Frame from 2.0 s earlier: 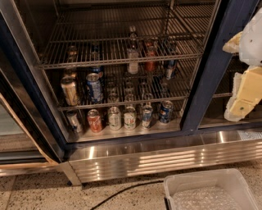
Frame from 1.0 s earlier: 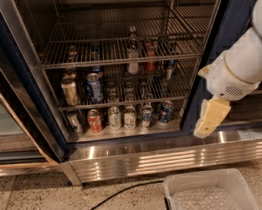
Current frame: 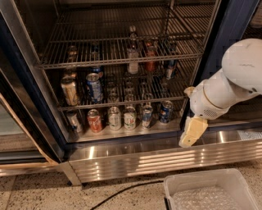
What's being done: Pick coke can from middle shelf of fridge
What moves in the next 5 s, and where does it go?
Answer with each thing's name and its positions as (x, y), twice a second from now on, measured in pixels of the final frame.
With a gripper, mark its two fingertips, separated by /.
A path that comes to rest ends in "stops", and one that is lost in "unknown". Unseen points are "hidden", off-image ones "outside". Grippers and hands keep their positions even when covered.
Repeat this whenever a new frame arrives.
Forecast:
robot gripper with yellow fingers: (182, 145)/(185, 91) (177, 141)/(185, 90) (172, 137)/(185, 89) (168, 135)/(185, 89) (165, 132)/(185, 89) (158, 129)/(181, 90) (150, 122)/(176, 87) (148, 112)/(177, 80) (148, 106)/(179, 78) (147, 100)/(180, 74) (144, 91)/(179, 68)

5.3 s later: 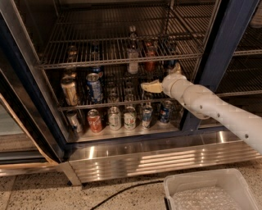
robot gripper with yellow fingers: (142, 86)/(178, 64) (142, 84)/(175, 65) (140, 84)/(174, 65) (141, 81)/(170, 64) (139, 79)/(167, 63) (136, 78)/(166, 62) (136, 78)/(167, 62) (137, 76)/(163, 62) (138, 72)/(159, 60) (138, 67)/(157, 58) (140, 65)/(158, 57)

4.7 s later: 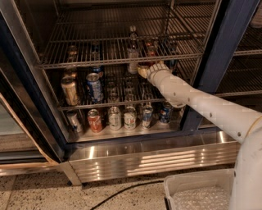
robot gripper with yellow fingers: (138, 66)/(157, 57) (140, 65)/(158, 56) (142, 63)/(160, 55) (144, 62)/(160, 54) (145, 61)/(159, 54) (146, 61)/(158, 55) (145, 61)/(159, 54) (142, 61)/(158, 52) (142, 59)/(158, 51) (142, 58)/(157, 50) (142, 57)/(157, 49)

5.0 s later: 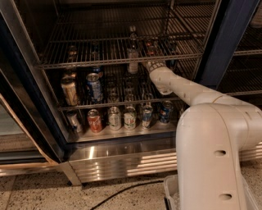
red coke can: (151, 59) (150, 59) (149, 59) (149, 59) (149, 59) (151, 58) (152, 57) (153, 60) (154, 63) (157, 68) (159, 71)
robot gripper with yellow fingers: (142, 57)/(157, 49) (143, 56)/(156, 49) (143, 56)/(154, 50) (143, 56)/(155, 50) (144, 55)/(155, 50) (145, 55)/(157, 49) (146, 54)/(158, 49) (146, 57)/(159, 51) (146, 61)/(160, 54) (148, 64)/(163, 57) (150, 67)/(165, 60)

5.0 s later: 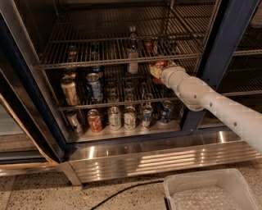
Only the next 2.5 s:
red coke can: (159, 71) (160, 76) (161, 82) (165, 82) (171, 73) (176, 64)
robot gripper with yellow fingers: (150, 67)/(165, 60) (150, 72)/(166, 65) (151, 79)/(167, 71) (154, 79)/(171, 71) (158, 71)/(177, 62) (162, 63)/(183, 52)

